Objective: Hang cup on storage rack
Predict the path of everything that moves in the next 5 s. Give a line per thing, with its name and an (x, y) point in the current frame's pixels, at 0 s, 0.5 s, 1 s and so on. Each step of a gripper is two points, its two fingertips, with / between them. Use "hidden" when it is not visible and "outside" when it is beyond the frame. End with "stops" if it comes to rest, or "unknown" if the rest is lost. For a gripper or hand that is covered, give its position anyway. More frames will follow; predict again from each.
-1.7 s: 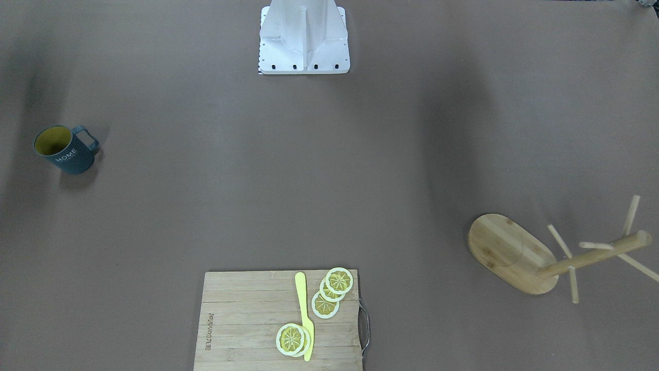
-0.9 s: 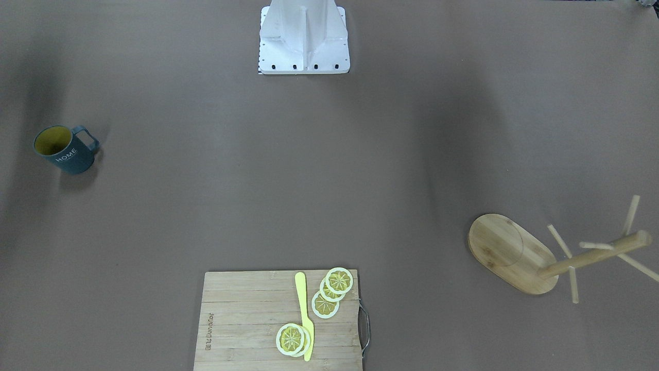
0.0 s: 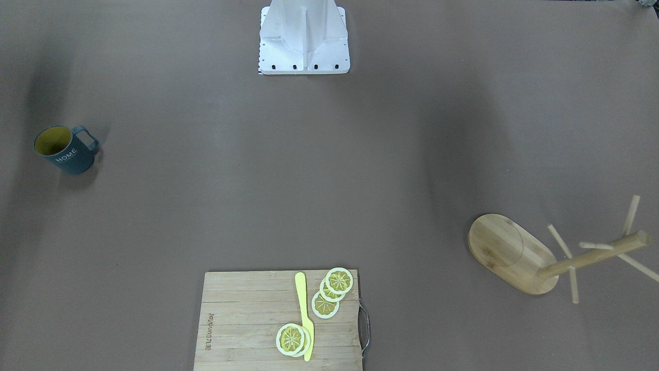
blue mug with yellow interior: (66, 149) (66, 149) (66, 149) (67, 151) (74, 159) (82, 168) (91, 177) (136, 185) (193, 178) (250, 171) (279, 167)
robot's right gripper: outside (17, 133)/outside (43, 137)/(1, 152) (54, 141)/(15, 154) (45, 150)/(37, 153) (48, 158)/(46, 158) (64, 171)/(62, 171) (109, 175)/(107, 175) (182, 172)/(180, 171) (238, 154)/(237, 152) (287, 149)/(286, 148)

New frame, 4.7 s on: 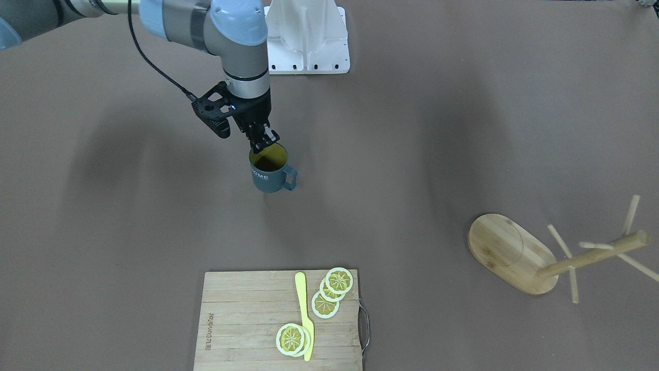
blue mug with yellow interior: (271, 168) (283, 167) (295, 165) (307, 164) stops
robot's left gripper: outside outside outside outside outside outside outside/(633, 124) (598, 148)/(561, 124) (526, 168)/(491, 144) (439, 189)/(408, 166) (390, 193)/(362, 170)
robot's right gripper: (256, 151)/(255, 150) (296, 148)/(295, 146) (301, 144)/(299, 142) (306, 147)/(288, 132) (256, 157)/(222, 140) (144, 183)/(100, 174) (2, 176)/outside outside outside outside outside

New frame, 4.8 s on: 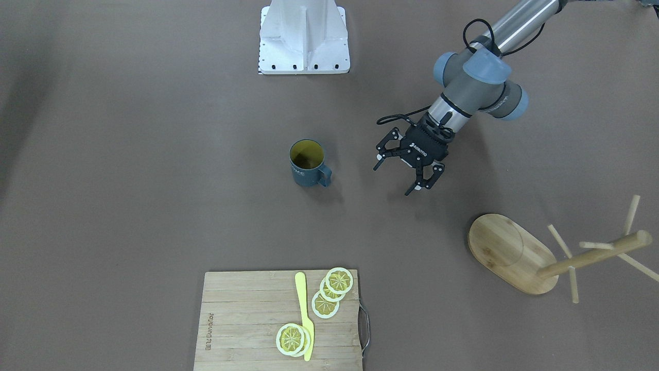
blue mug with yellow interior: (309, 164) (309, 164) (309, 164) (309, 164) (307, 164) (305, 163) (303, 162) (301, 160) (298, 158) stops
robot's left gripper: (405, 193)/(376, 170) (375, 192)/(349, 169) (360, 193)/(337, 172) (352, 191)/(330, 171) (342, 190)/(323, 172) (334, 187)/(321, 174) (331, 185)/(319, 173) (327, 181)/(316, 169) (325, 176)/(315, 165) (320, 174)/(313, 166) (316, 169)/(314, 167)

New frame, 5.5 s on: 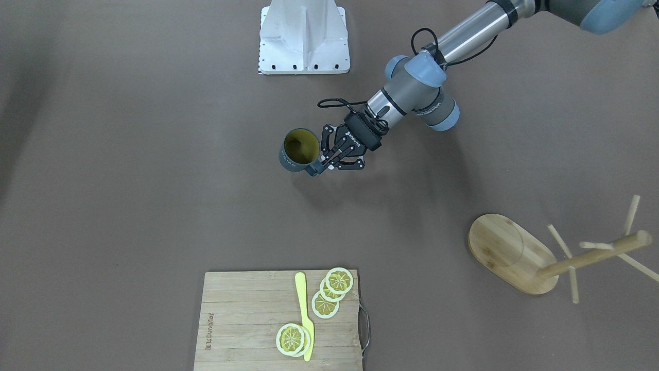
blue mug with yellow interior: (301, 151) (320, 168) (334, 177) (367, 190) (427, 213) (487, 237) (512, 239) (532, 240) (553, 240) (561, 242) (565, 243)
robot's left gripper: (318, 171)/(317, 170) (342, 187)/(341, 186) (348, 188)/(348, 188) (358, 186)/(358, 186) (392, 196)/(393, 196) (449, 221)/(450, 221) (491, 235)/(493, 236) (507, 225)/(509, 226) (516, 225)/(518, 226) (522, 227)/(524, 227) (527, 229)/(529, 229)

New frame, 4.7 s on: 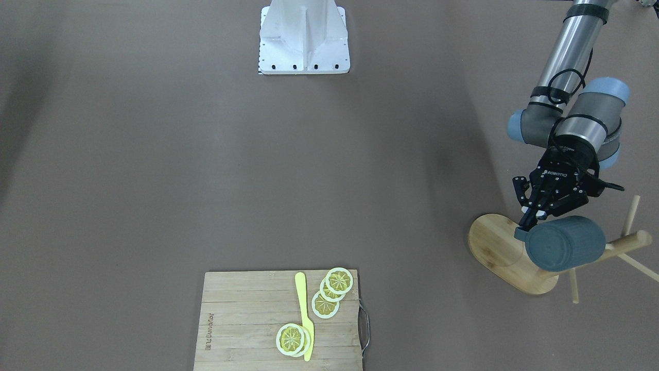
blue mug with yellow interior: (563, 243) (566, 244) (570, 244) (572, 244) (573, 244) (574, 243) (575, 247) stops
robot's left gripper: (524, 228)/(525, 229) (529, 228)/(531, 229) (530, 229)/(532, 229) (532, 230)/(534, 231) (533, 230)/(535, 231) (535, 228)/(537, 229) (533, 227)/(539, 229) (518, 218)/(561, 230) (517, 206)/(565, 218) (516, 183)/(566, 191) (511, 171)/(556, 167)

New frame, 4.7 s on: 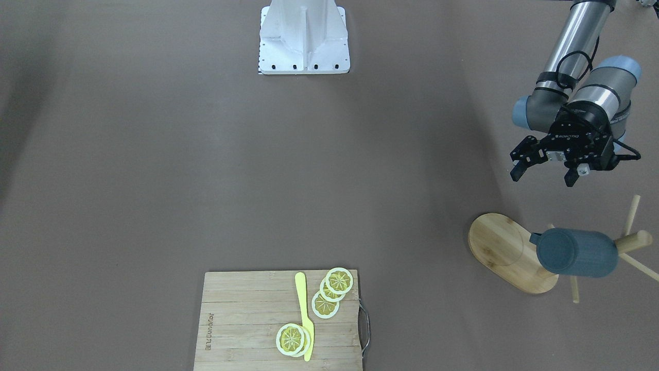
robot's left gripper: (515, 178)/(565, 182) (503, 169)/(541, 160) (499, 157)/(516, 137) (521, 159)/(514, 132) (544, 167)/(517, 141) (573, 179)/(535, 160) (631, 194)/(583, 182) outside/(645, 191) outside outside outside

